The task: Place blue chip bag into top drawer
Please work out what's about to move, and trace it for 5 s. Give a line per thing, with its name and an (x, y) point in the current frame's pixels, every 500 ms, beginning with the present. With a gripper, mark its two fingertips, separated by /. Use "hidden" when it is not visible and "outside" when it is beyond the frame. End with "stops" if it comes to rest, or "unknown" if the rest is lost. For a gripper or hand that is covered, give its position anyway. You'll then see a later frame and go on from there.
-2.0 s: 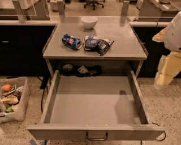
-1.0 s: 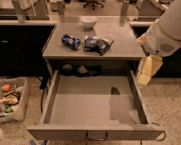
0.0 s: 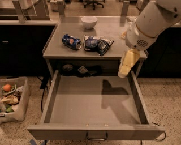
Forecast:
robot gripper: (121, 76)/(120, 37) (111, 61)/(112, 25) (101, 50)/(104, 16) (99, 53)/(103, 21) (98, 55)/(102, 26) (95, 55)/(99, 29) (93, 55)/(96, 32) (94, 50)/(95, 39) (95, 47)/(95, 41) (97, 44)/(97, 40) (102, 41)/(101, 37)

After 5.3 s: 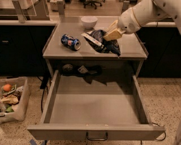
blue chip bag: (102, 43) (105, 45) (104, 47) (103, 61) (102, 75) (100, 84) (99, 87) (96, 93) (95, 98) (94, 102) (94, 104)
robot gripper: (105, 39)/(104, 35) (108, 41)/(107, 37) (107, 43)/(106, 39) (106, 57)/(105, 53) (105, 71)/(105, 67) (103, 80)/(102, 77) (102, 84)/(101, 80) (98, 89)/(98, 85) (96, 94)/(96, 90) (96, 98)/(95, 94) (95, 100)/(95, 96)

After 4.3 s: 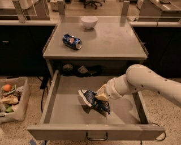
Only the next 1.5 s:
blue chip bag: (94, 101) (94, 103) (93, 105) (93, 107)
robot gripper: (96, 97)/(96, 93) (95, 99)/(95, 95) (94, 101)/(94, 97) (94, 102)/(94, 99)

